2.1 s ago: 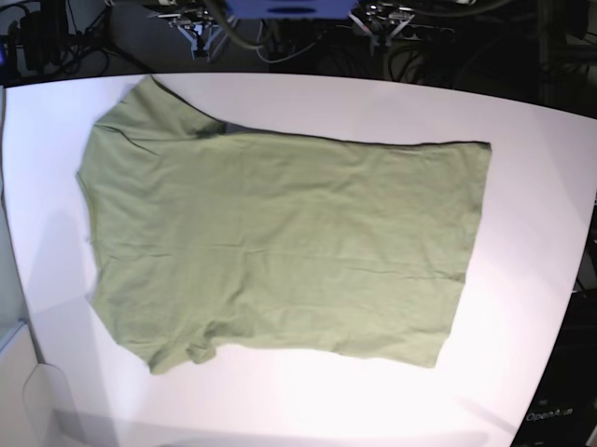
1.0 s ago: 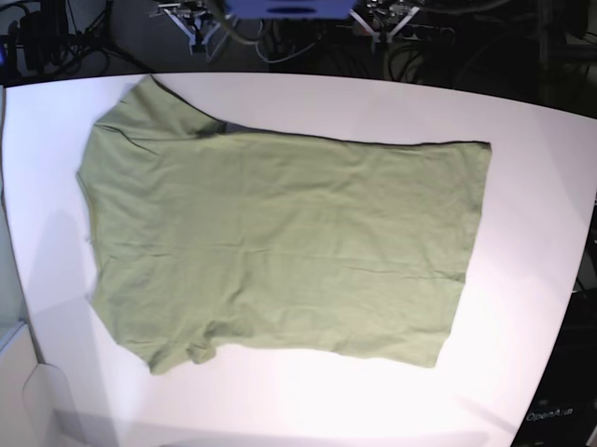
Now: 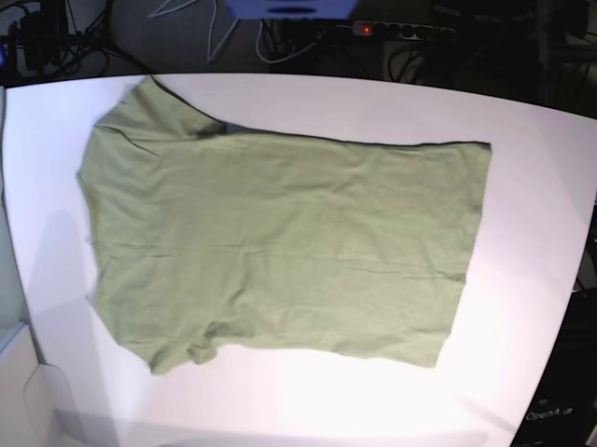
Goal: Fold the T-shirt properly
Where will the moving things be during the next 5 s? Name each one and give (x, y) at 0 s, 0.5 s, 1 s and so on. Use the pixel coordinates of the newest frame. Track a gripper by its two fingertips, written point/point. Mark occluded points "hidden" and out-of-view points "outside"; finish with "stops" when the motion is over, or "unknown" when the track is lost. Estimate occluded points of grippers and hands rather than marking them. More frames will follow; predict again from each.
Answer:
robot's left gripper: outside outside (440, 51)/(439, 51) (490, 111)/(467, 110) (538, 124)/(515, 125) (550, 128)/(527, 131) (551, 134)/(528, 137) (532, 152)/(509, 150) (519, 154)/(499, 151) (507, 159)/(487, 157) (525, 155)/(506, 154)
robot's right gripper: outside outside (122, 9)/(121, 10) (126, 83)/(102, 84) (137, 125)/(111, 122) (131, 118)/(114, 109) (141, 109)/(140, 109) (140, 118)/(139, 118) stops

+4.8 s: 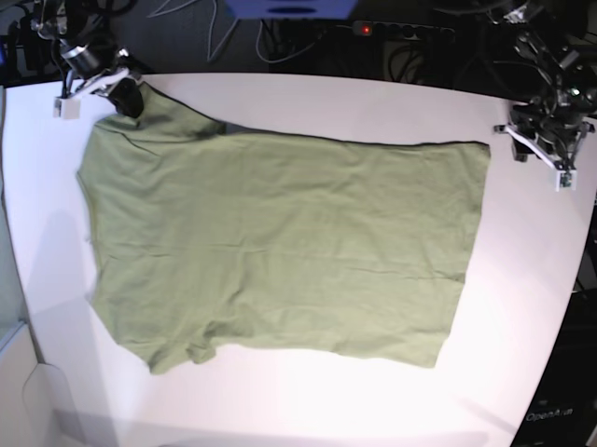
robot's left gripper: (534, 157)/(514, 157) (514, 157)/(495, 157) (507, 165)/(487, 165) (491, 166)/(472, 166) (477, 171)/(475, 171) (475, 167)/(473, 167) (494, 158)/(492, 158) (511, 171)/(509, 171) (526, 129)/(503, 127) (503, 132)/(481, 133) (486, 140)/(464, 139)
robot's right gripper: (137, 119)/(136, 119) (136, 119)/(135, 119) (136, 119)/(135, 119) (134, 119)/(133, 119) (134, 120)/(133, 119) (129, 131)/(128, 130) (106, 162)/(105, 162) (113, 176)/(112, 176) (114, 177)/(113, 177) (134, 175)/(133, 174) (134, 175)/(133, 174)

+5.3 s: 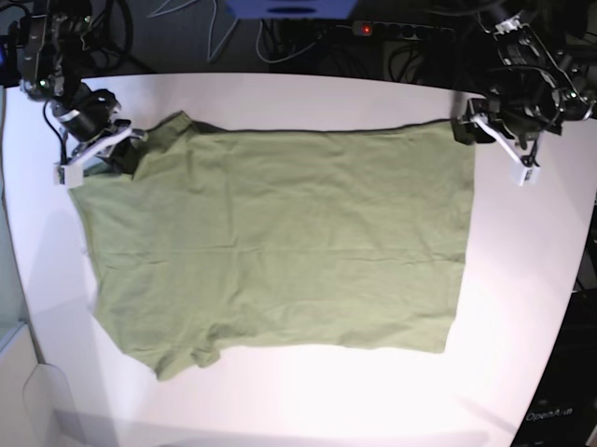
green T-shirt: (273, 240) (273, 240) (273, 241) (279, 244) (284, 249) (284, 259) (281, 270) stops
robot's left gripper: (480, 135)/(459, 135) (469, 143)/(460, 144) (451, 143)/(449, 143) (481, 155)/(479, 155) (486, 182)/(484, 181) (494, 207)/(492, 207) (481, 239)/(479, 240) (476, 257)/(474, 258) (448, 228)/(446, 227) (479, 252)/(451, 242) (463, 253)/(442, 230)
robot's right gripper: (134, 175)/(133, 175) (134, 175)/(133, 174) (134, 175)/(133, 174) (134, 182)/(132, 182) (132, 193)/(131, 192) (117, 235)/(116, 234) (120, 259)/(119, 259) (122, 277)/(121, 276) (129, 280)/(128, 280) stops

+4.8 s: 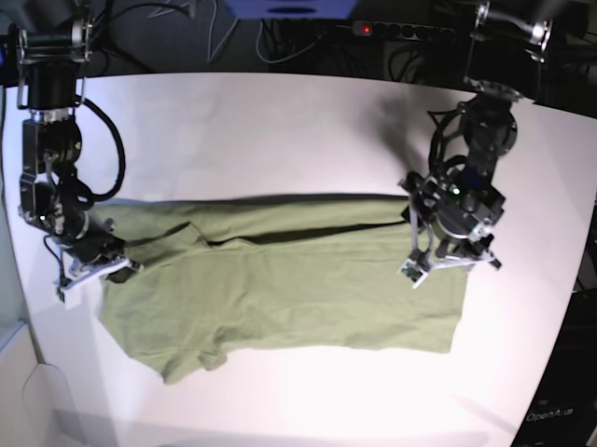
robot's left gripper: (454, 254)/(431, 233) (459, 248)/(441, 222) (465, 232)/(450, 207) (463, 234)/(449, 209) (462, 241)/(447, 215) (458, 242)/(454, 236) (469, 267)/(464, 261) (470, 290)/(465, 283) (464, 283)/(460, 277) (457, 261)/(452, 255) (438, 251)/(433, 245)
robot's right gripper: (127, 281)/(126, 281) (127, 281)/(126, 281) (127, 282)/(126, 281) (126, 285)/(125, 285) (126, 285)/(125, 285) (126, 284)/(125, 284) (125, 294)/(124, 294) (123, 311)/(122, 311) (128, 315)/(127, 314) (146, 304)/(123, 290) (122, 283)/(121, 283)

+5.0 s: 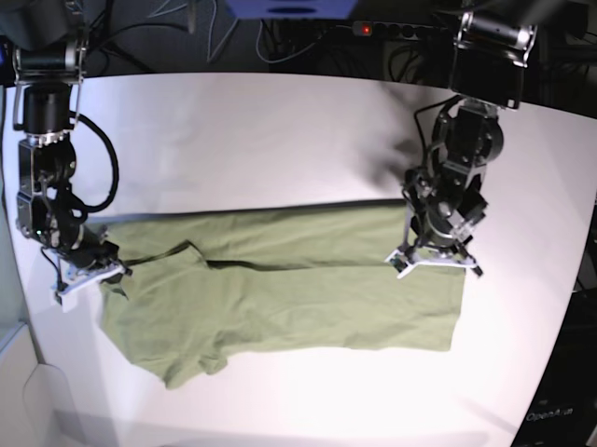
green T-shirt: (280, 281) (280, 274) (280, 267) (279, 250) (278, 222) (281, 195) (282, 187) stops
robot's left gripper: (438, 251)/(433, 245) (440, 239)/(435, 233) (446, 216)/(442, 211) (445, 202)/(441, 197) (452, 174)/(448, 169) (463, 145)/(459, 141) (470, 148)/(466, 143) (472, 159)/(468, 154) (494, 196)/(488, 192) (539, 224)/(510, 210) (552, 238)/(524, 227)
robot's right gripper: (122, 283)/(121, 283) (120, 253)/(120, 252) (122, 224)/(122, 224) (112, 186)/(111, 186) (119, 148)/(119, 148) (119, 120)/(119, 120) (119, 114)/(119, 114) (127, 126)/(127, 126) (117, 171)/(116, 170) (118, 328)/(91, 322) (162, 319)/(137, 318)

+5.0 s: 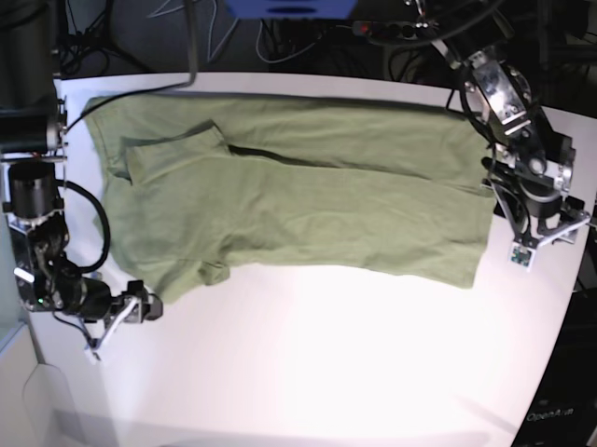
robot's left gripper: (552, 238)/(524, 227) (554, 239)/(525, 227) (554, 240)/(525, 228) (531, 266)/(503, 255) (506, 276)/(479, 270) (507, 291)/(481, 293) (489, 286)/(464, 288) (477, 285)/(458, 288) (481, 280)/(475, 280) (487, 285)/(481, 284) (491, 277)/(485, 276)
robot's right gripper: (162, 319)/(137, 318) (180, 298)/(154, 300) (178, 295)/(177, 295) (177, 295)/(176, 296) (178, 295)/(176, 295) (178, 295)/(176, 295) (178, 295)/(176, 295) (178, 295)/(176, 295) (178, 295)/(177, 295) (182, 299)/(180, 300) (168, 295)/(166, 295)

